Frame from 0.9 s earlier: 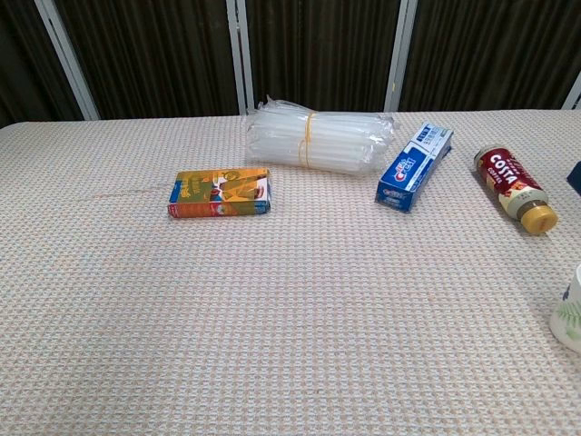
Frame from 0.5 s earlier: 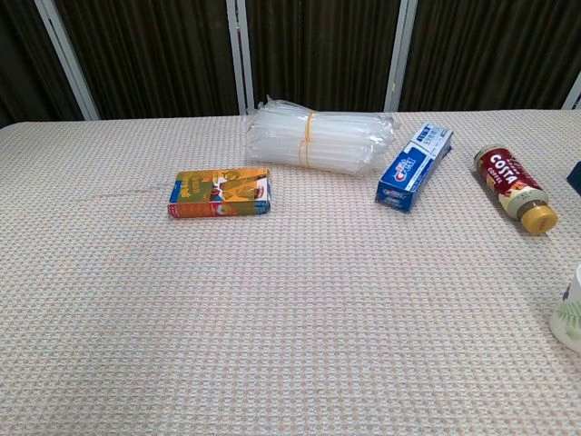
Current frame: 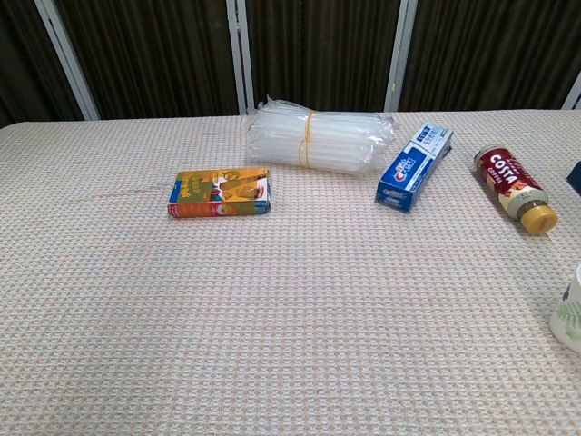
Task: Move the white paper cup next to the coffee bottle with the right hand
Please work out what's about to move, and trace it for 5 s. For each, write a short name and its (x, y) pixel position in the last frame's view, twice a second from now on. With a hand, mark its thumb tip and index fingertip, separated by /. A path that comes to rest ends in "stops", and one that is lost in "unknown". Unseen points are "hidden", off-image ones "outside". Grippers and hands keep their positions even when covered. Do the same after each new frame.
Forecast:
white paper cup: (577, 311) (577, 311) (577, 311) (577, 311) (577, 312) (546, 286) (479, 260) (450, 252) (499, 246) stops
right robot hand: outside outside outside outside outside (547, 282)/(529, 229) (496, 272)/(483, 223) (463, 265)/(456, 218) (519, 267)/(497, 206) (517, 271)/(488, 193) (490, 278)/(468, 220)

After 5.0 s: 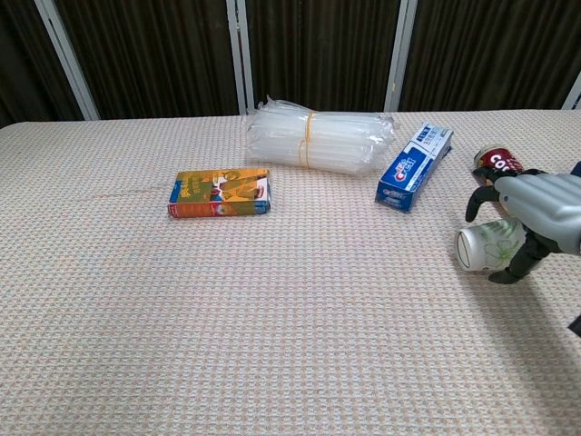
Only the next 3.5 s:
white paper cup: (503, 243) (506, 251) (458, 215) (464, 210) (468, 230) (477, 241) (483, 244) (485, 245)
right robot hand: (490, 278)/(468, 220) (488, 277)/(477, 235) (434, 231)/(439, 186) (442, 212)/(464, 179) (445, 229)/(468, 198) (466, 241)/(490, 207) (492, 232)/(533, 167) outside

